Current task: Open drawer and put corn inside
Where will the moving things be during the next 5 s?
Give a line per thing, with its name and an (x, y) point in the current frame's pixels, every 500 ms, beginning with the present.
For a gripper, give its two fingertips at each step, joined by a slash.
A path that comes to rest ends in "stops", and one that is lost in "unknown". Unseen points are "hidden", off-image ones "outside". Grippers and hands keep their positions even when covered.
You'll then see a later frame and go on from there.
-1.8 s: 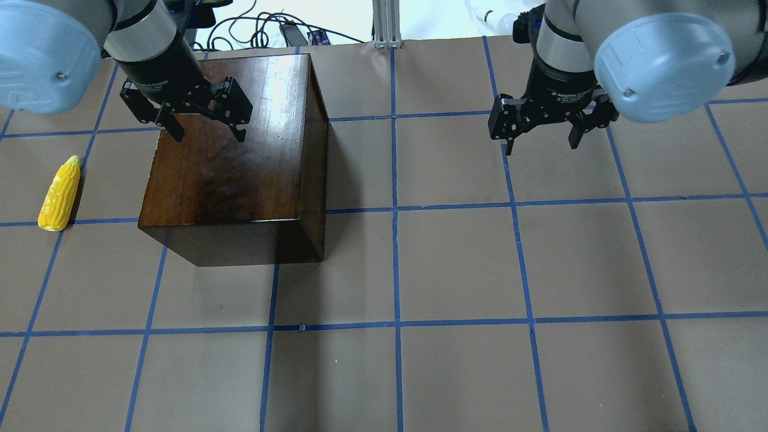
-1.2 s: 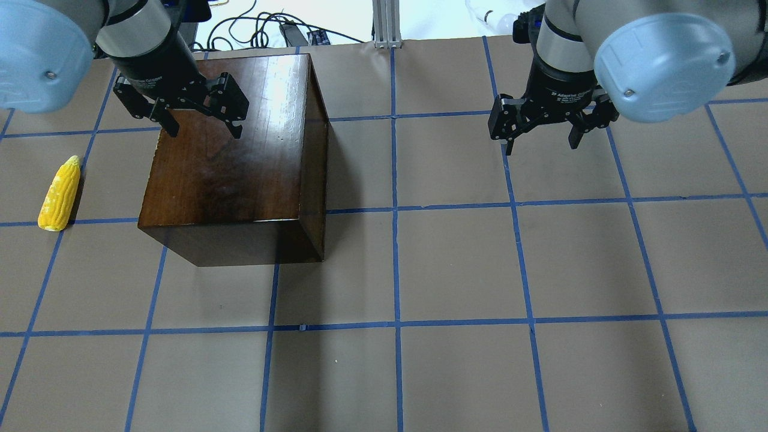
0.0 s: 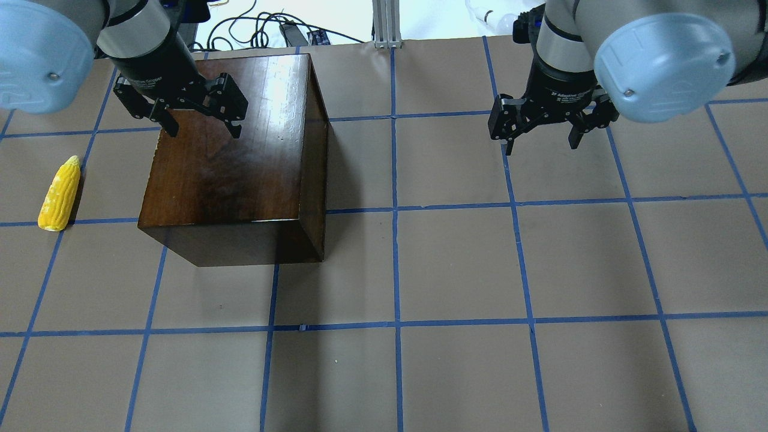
robot's left gripper: (179, 132)/(236, 133) (182, 136)/(239, 136) (181, 131)/(237, 132) (173, 125)/(230, 126) (139, 122)/(196, 118) (77, 117)/(133, 113) (50, 125)/(102, 124) (60, 126)/(108, 124) (57, 131)/(101, 127) (71, 138)/(110, 132) (103, 144)/(135, 136)

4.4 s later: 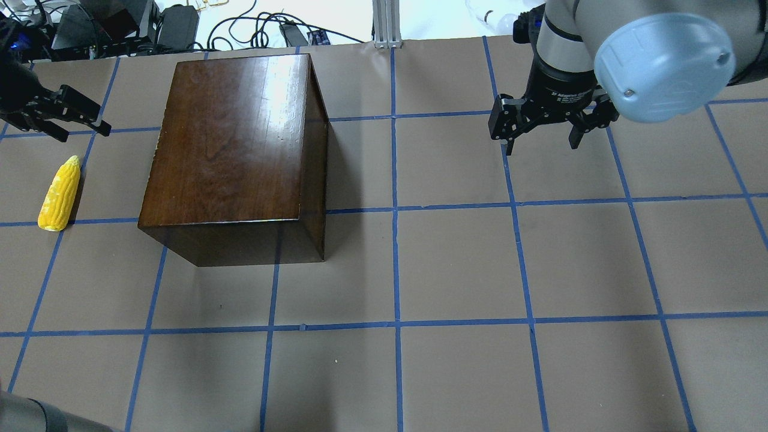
wooden drawer: (211, 154) (211, 154) (211, 154) (211, 154) (211, 154) (211, 154) (208, 154) (203, 154) (197, 155) (190, 156) (186, 156)
robot's left gripper: (67, 138)/(107, 132) (99, 143)/(132, 136) (126, 157)/(155, 148) (134, 166)/(162, 157) (139, 172)/(166, 163) (143, 176)/(169, 166) (142, 176)/(168, 167) (138, 174)/(165, 165) (125, 178)/(152, 167) (120, 178)/(146, 168) (114, 175)/(142, 166)

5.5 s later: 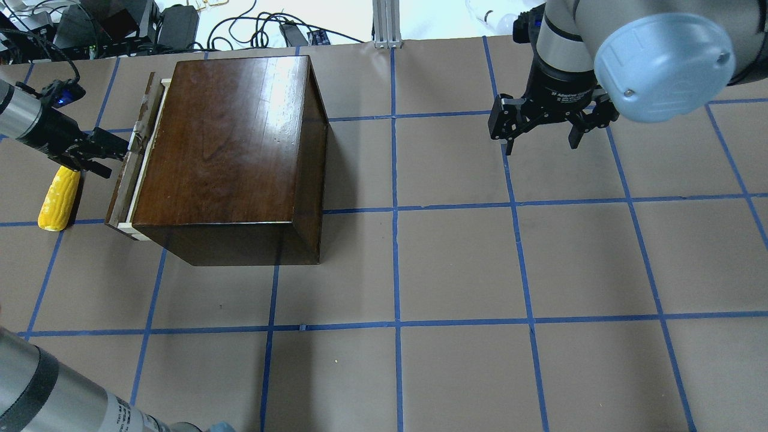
wooden drawer: (182, 156) (172, 157) (164, 158) (158, 159) (154, 160) stops
robot's left gripper: (112, 174)/(140, 166) (99, 173)/(127, 164) (93, 175)/(121, 166) (85, 177)/(113, 169) (80, 178)/(108, 170) (77, 178)/(105, 170) (74, 179)/(103, 171) (60, 171)/(91, 164) (16, 162)/(51, 157) (10, 178)/(50, 172) (29, 189)/(67, 183)

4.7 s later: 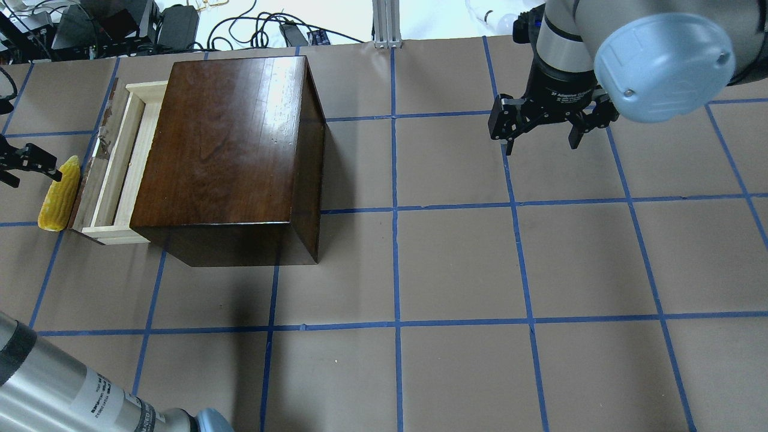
yellow corn cob: (60, 194) (60, 194) (60, 194) (55, 189) (39, 161) (39, 123) (55, 94) (85, 111) (114, 127) (139, 142) (140, 143)
robot's left gripper: (19, 184)/(58, 178) (36, 192)/(73, 185) (45, 194)/(79, 188) (53, 191)/(69, 188) (42, 163)/(52, 162) (23, 113)/(35, 113) (61, 88)/(73, 88) (112, 108)/(123, 107) (134, 127)/(143, 126) (143, 140)/(152, 138) (127, 139)/(156, 133)

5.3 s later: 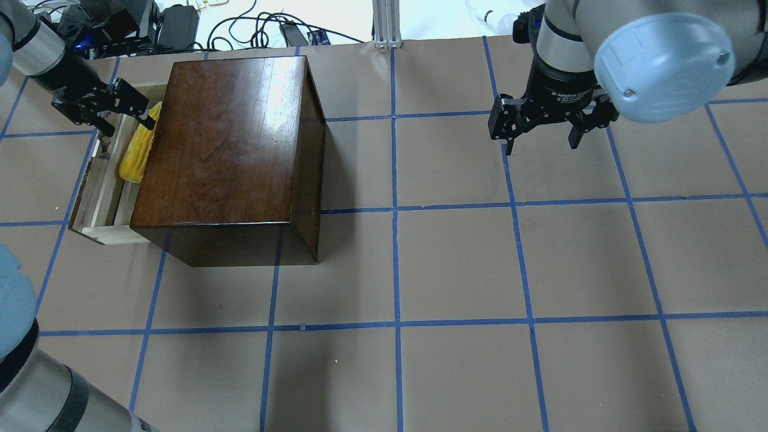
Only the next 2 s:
robot's left gripper: (115, 134)/(152, 127) (95, 123)/(137, 120) (132, 103)/(181, 105) (182, 115)/(235, 119) (188, 145)/(242, 147)

